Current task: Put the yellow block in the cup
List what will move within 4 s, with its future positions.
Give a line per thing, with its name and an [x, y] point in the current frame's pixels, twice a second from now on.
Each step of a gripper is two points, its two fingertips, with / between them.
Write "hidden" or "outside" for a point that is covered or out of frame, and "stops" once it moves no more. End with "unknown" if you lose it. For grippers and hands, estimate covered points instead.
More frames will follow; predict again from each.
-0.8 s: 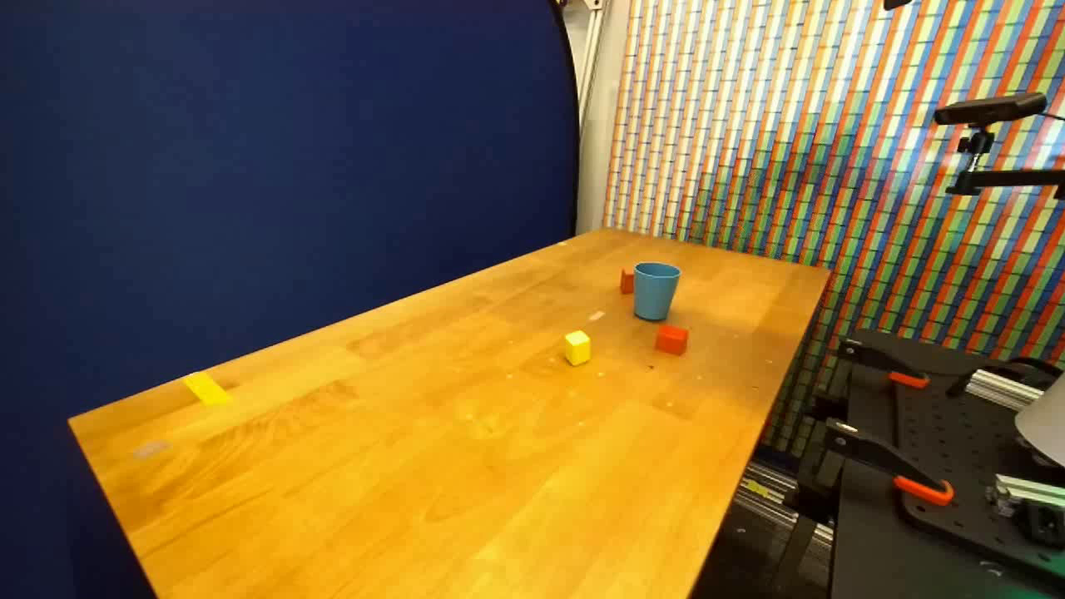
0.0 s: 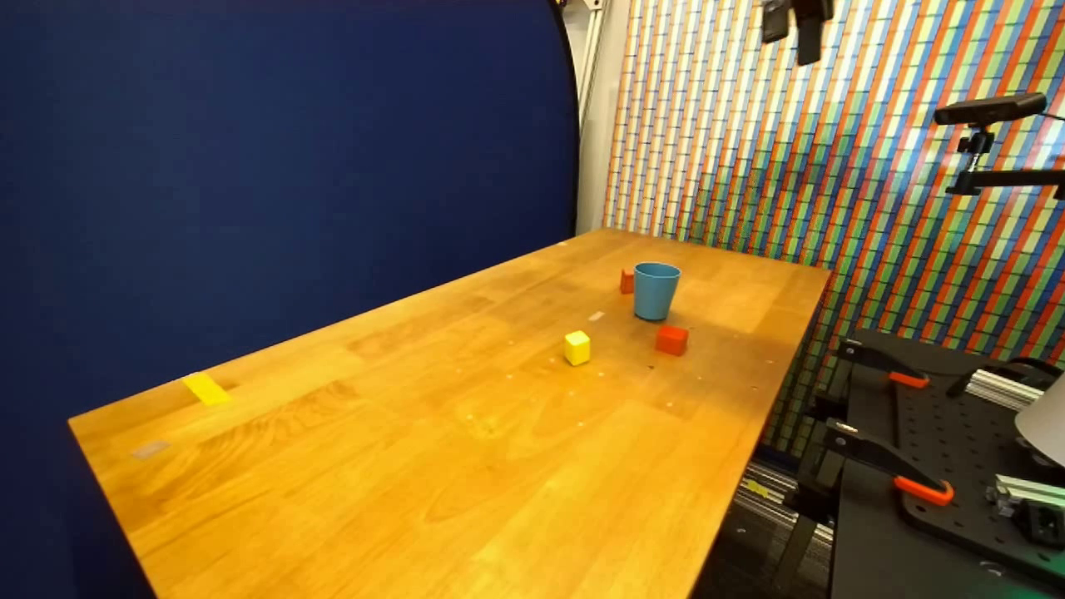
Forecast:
yellow block: [577, 348] [577, 348] [577, 348] [577, 348] [580, 337] [588, 311] [637, 252] [671, 220] [675, 228]
black robot gripper: [772, 42]/[809, 63] [670, 171]/[720, 178] [567, 301]/[631, 293] [560, 329]/[619, 320] [561, 337]/[611, 329] [575, 315]/[607, 311] [625, 256]/[653, 255] [659, 224]/[686, 223] [663, 233]/[689, 231]

